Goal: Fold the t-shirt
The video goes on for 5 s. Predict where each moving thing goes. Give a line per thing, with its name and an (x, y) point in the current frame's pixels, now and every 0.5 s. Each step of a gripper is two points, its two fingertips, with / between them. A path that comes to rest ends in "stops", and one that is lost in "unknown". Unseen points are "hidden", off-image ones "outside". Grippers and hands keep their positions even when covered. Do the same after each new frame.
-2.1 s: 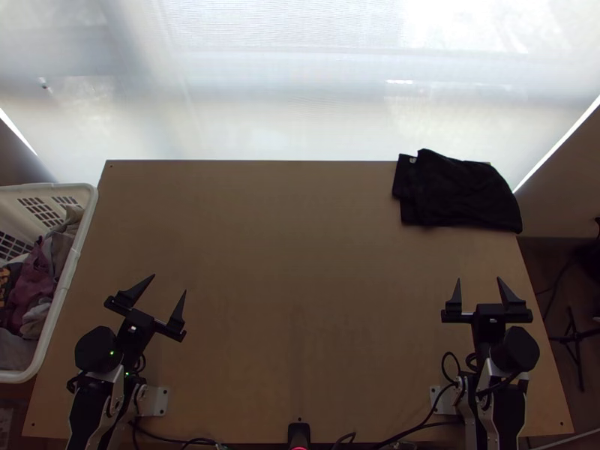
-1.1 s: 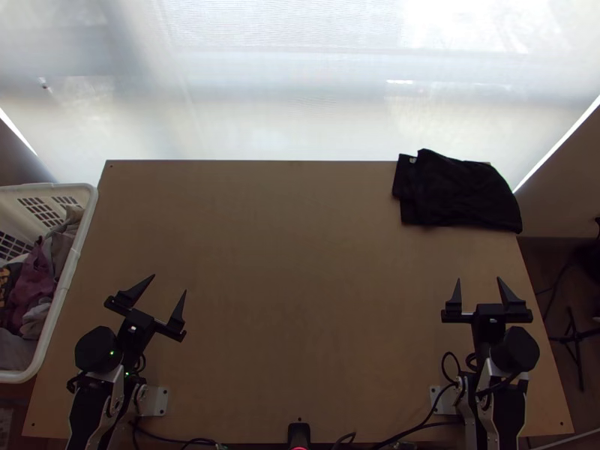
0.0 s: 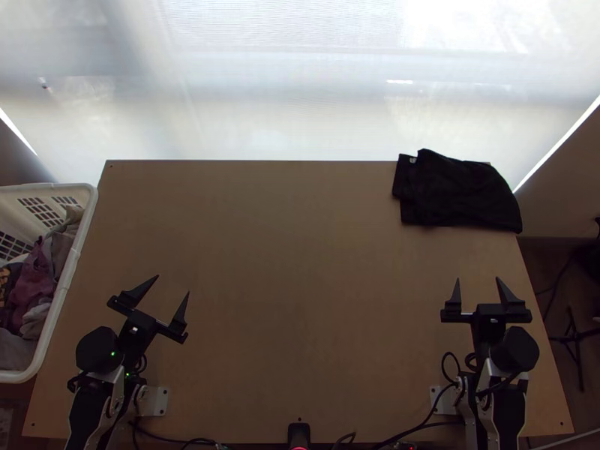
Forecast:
white printed t-shirt: (6, 279) (6, 279) (6, 279) (6, 279) (6, 279) (6, 279) (6, 279) (6, 280) (7, 283) (59, 284) (111, 286)
robot's left gripper: (164, 279)/(194, 298) (167, 280)/(197, 300) (148, 269)/(182, 286) (35, 248)/(83, 246) outside/(2, 272) outside outside outside outside (33, 213)/(33, 213) (200, 225)/(200, 225)
robot's right gripper: (454, 279)/(495, 277) (452, 280)/(492, 279) (466, 276)/(508, 278) (487, 238)/(536, 239) (483, 204)/(537, 197) (478, 195)/(534, 183) (482, 201)/(538, 188) (487, 199)/(543, 188) (488, 200)/(543, 189) (481, 209)/(534, 198) (483, 247)/(533, 238)

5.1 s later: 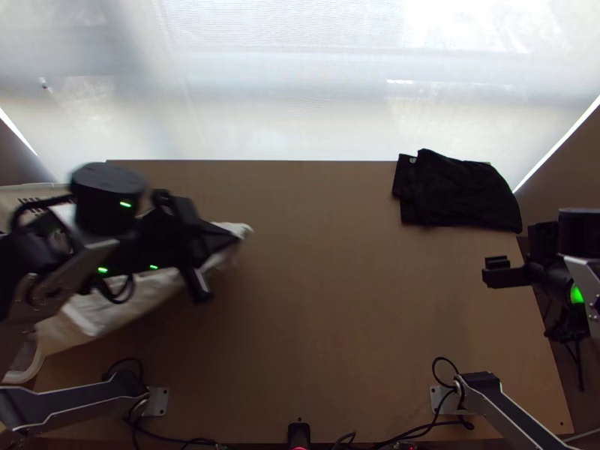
white printed t-shirt: (122, 286) (241, 310) (265, 316) stops
robot's left gripper: (235, 237)/(235, 237) (380, 322)/(380, 352) (329, 289)/(334, 342) (214, 306)/(220, 344) (166, 307)/(166, 344) (156, 309)/(154, 346) (152, 314)/(150, 352) (155, 316)/(153, 353) (166, 316)/(163, 353) (166, 325)/(164, 353) (163, 322)/(162, 348)
robot's right gripper: (487, 258)/(537, 252) (513, 299)/(565, 304) (476, 302)/(520, 304) (412, 319)/(443, 305) (371, 332)/(394, 319) (347, 330)/(365, 320) (347, 329)/(363, 316) (349, 329)/(364, 318) (344, 335)/(360, 322) stops

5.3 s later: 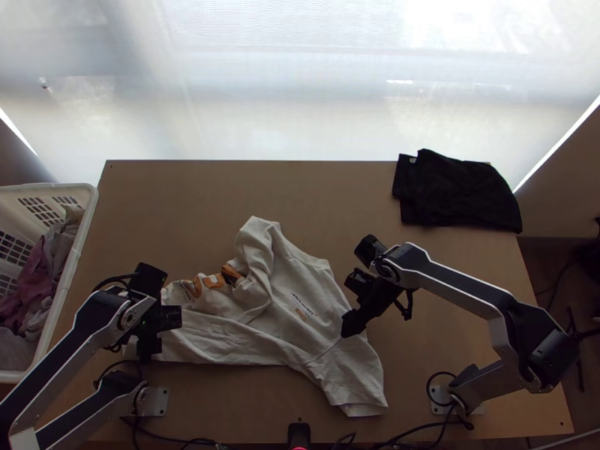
white printed t-shirt: (266, 317) (267, 316) (268, 300) (266, 285) (257, 277) (244, 300) (230, 343) (275, 315) (275, 254) stops
robot's left gripper: (158, 314)/(158, 342) (159, 327)/(159, 331) (154, 299)/(154, 299) (117, 251)/(117, 251) (83, 214)/(83, 214) (64, 249)/(64, 249) outside (123, 233)/(123, 233) (145, 159)/(145, 159) (190, 160)/(190, 160) (193, 182)/(193, 182)
robot's right gripper: (340, 339)/(355, 326) (340, 342)/(354, 330) (346, 327)/(347, 327) (380, 270)/(381, 269) (394, 262)/(395, 262) (405, 311)/(405, 311) (448, 324)/(448, 323) (406, 262)/(406, 262) (387, 187)/(387, 187) (363, 173)/(364, 173) (362, 187)/(363, 187)

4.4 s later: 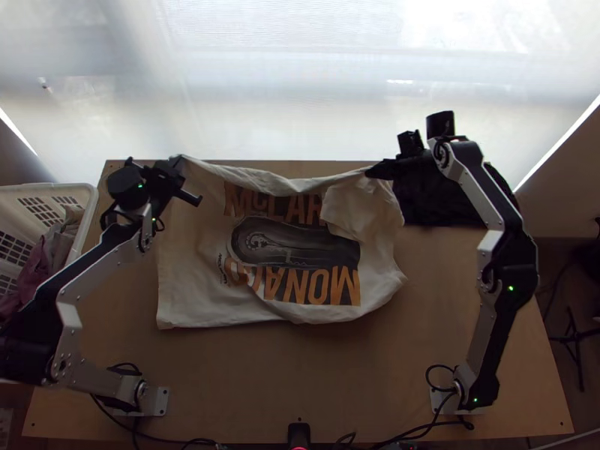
white printed t-shirt: (275, 248) (276, 252) (277, 253) (277, 256) (278, 262) (278, 267) stops
robot's left gripper: (184, 158)/(184, 158) (194, 179)/(194, 179) (190, 189)/(190, 189) (193, 204)/(193, 204) (186, 229)/(186, 229) (193, 249)/(193, 249) (189, 258)/(189, 258) (177, 239)/(192, 265) (136, 221)/(157, 246) (150, 220)/(174, 243) (173, 289)/(181, 323)
robot's right gripper: (365, 173)/(365, 173) (362, 184)/(363, 184) (363, 183)/(364, 183) (364, 206)/(365, 206) (379, 223)/(379, 223) (374, 239)/(374, 240) (377, 247)/(377, 247) (366, 249)/(381, 253) (372, 239)/(389, 241) (370, 254)/(387, 253) (373, 316)/(390, 299)

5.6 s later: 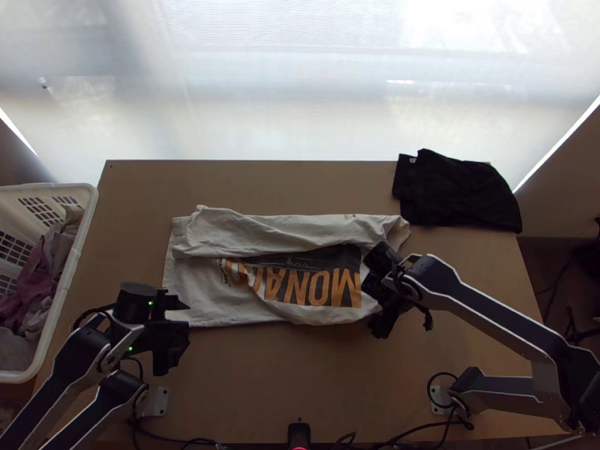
white printed t-shirt: (279, 268) (279, 268) (279, 268) (279, 267) (279, 267) (279, 267) (279, 267) (280, 272) (282, 281) (286, 269) (288, 262)
robot's left gripper: (189, 310)/(188, 345) (195, 319)/(192, 351) (195, 323)/(195, 328) (185, 313)/(185, 316) (182, 314)/(184, 347) (179, 312)/(182, 338) (181, 324)/(181, 325) (178, 332)/(178, 332) (172, 332)/(172, 332) (172, 281)/(172, 281) (173, 258)/(173, 258)
robot's right gripper: (373, 327)/(390, 298) (366, 325)/(379, 297) (367, 304)/(368, 303) (376, 300)/(376, 299) (374, 302)/(375, 302) (373, 302)/(373, 301) (372, 303)/(373, 303) (372, 311)/(373, 311) (377, 330)/(377, 329) (373, 304)/(373, 303) (383, 282)/(384, 282)

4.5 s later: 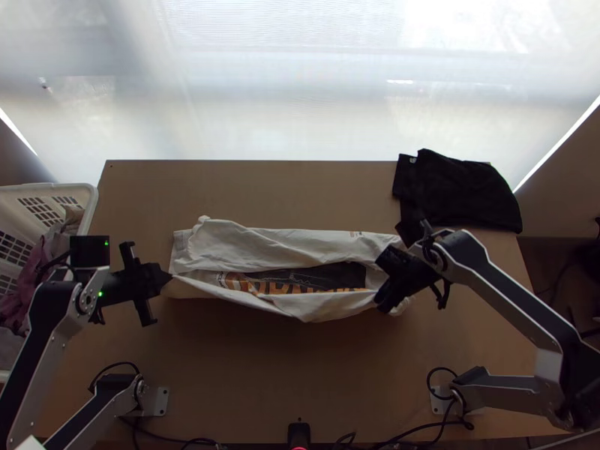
robot's left gripper: (172, 281)/(172, 281) (173, 258)/(173, 258) (178, 250)/(178, 250) (197, 244)/(197, 244) (189, 246)/(189, 246) (168, 212)/(180, 240) (144, 207)/(163, 235) (167, 248)/(184, 268) (197, 279)/(211, 291) (206, 283)/(220, 291) (203, 285)/(221, 293)
robot's right gripper: (373, 304)/(373, 303) (383, 282)/(384, 282) (385, 263)/(385, 263) (369, 257)/(369, 257) (377, 255)/(378, 255) (374, 254)/(392, 245) (380, 242)/(395, 235) (356, 250)/(356, 250) (343, 257)/(343, 257) (341, 257)/(341, 257) (335, 260)/(335, 260)

